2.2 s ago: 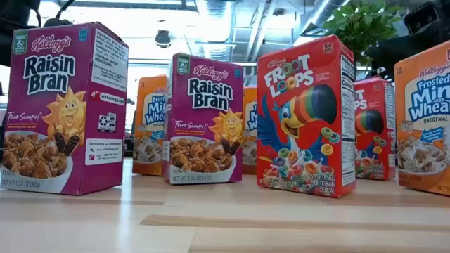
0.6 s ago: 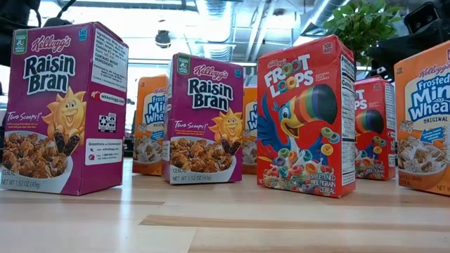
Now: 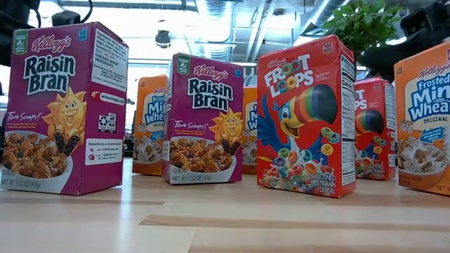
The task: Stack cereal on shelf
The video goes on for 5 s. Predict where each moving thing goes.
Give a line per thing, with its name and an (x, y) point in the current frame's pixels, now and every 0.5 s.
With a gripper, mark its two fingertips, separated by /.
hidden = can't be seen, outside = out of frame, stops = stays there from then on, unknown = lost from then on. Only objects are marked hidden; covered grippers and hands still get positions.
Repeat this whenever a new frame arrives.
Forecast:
robot's left gripper: (118, 81)/(118, 81) (119, 80)/(119, 80) (120, 39)/(120, 39) outside outside outside outside outside outside outside outside
robot's right gripper: (360, 60)/(353, 65) (366, 49)/(360, 62) (372, 3)/(366, 17) outside outside outside/(359, 14) (356, 64)/(362, 74) (349, 75)/(359, 86) (344, 89)/(352, 96) (341, 96)/(350, 103) (342, 97)/(348, 101)

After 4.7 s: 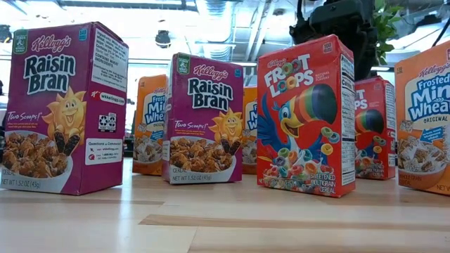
red Froot Loops cereal box: (366, 128) (366, 127) (347, 91) (304, 74) (262, 58) (238, 57) (246, 78) (245, 77) (241, 78) (238, 80) (235, 81)
robot's right gripper: (340, 96)/(348, 102) (343, 97)/(348, 101) (322, 58)/(327, 65) (289, 3)/(293, 13) (256, 20)/(260, 27) (238, 41)/(242, 44) (242, 59)/(246, 61) (239, 57)/(245, 61) (237, 42)/(244, 47) (239, 18)/(245, 25) (240, 62)/(240, 62)

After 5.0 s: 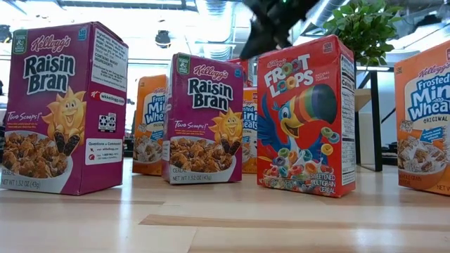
robot's right gripper: (240, 62)/(240, 62) (239, 84)/(239, 84) (235, 92)/(236, 92) (229, 92)/(229, 93) (230, 92)/(231, 92) (230, 78)/(231, 79) (253, 86)/(254, 87) (249, 93)/(250, 93) (251, 57)/(251, 58) outside/(293, 17) (317, 13)/(320, 50)

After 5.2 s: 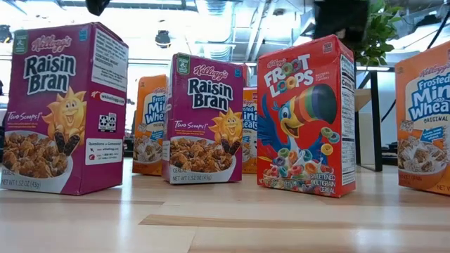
red Froot Loops cereal box: (307, 117) (307, 117) (307, 117) (307, 117) (307, 117) (307, 117) (308, 117) (308, 117) (308, 117) (306, 112) (293, 80)
robot's right gripper: (313, 3)/(316, 42) outside outside outside/(301, 38) (289, 23)/(300, 53) (282, 35)/(296, 62) (284, 51)/(298, 75) (283, 55)/(297, 75) (279, 72)/(297, 91) (284, 76)/(299, 90) (278, 43)/(283, 53)

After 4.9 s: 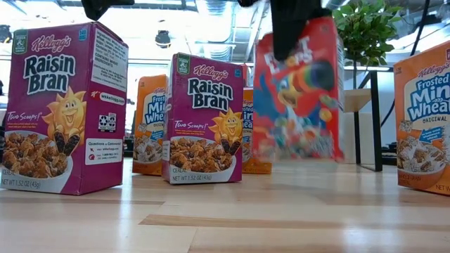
red Froot Loops cereal box: (299, 91) (273, 48) (259, 56) (259, 71) (254, 71) (251, 73) (245, 73) (239, 78) stops
robot's right gripper: (280, 56)/(286, 66) (262, 23)/(265, 31) (255, 46)/(257, 48) (253, 55)/(255, 57) (248, 56)/(250, 58) (242, 57)/(245, 60) (242, 57)/(245, 60) (236, 55)/(240, 58) (254, 37)/(257, 40) (253, 61)/(253, 62) (244, 65)/(244, 65)

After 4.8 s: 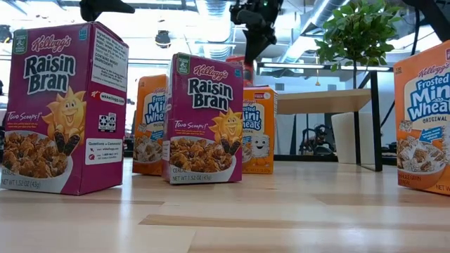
robot's left gripper: (137, 11)/outside (136, 11)/outside (134, 15)/outside (134, 15)/outside (134, 15)/outside (99, 28)/outside (55, 40)/(25, 5) (89, 47)/(61, 19) (90, 81)/(58, 64) (87, 90)/(57, 77) (83, 89)/(61, 80)
robot's right gripper: (245, 65)/(246, 65) (259, 65)/(259, 65) (249, 66)/(250, 66) (249, 66)/(250, 66) (238, 44)/(239, 47) (251, 19)/(254, 34) outside/(270, 13) outside/(278, 9) outside/(284, 13) (284, 2)/(285, 15) (283, 4)/(284, 15)

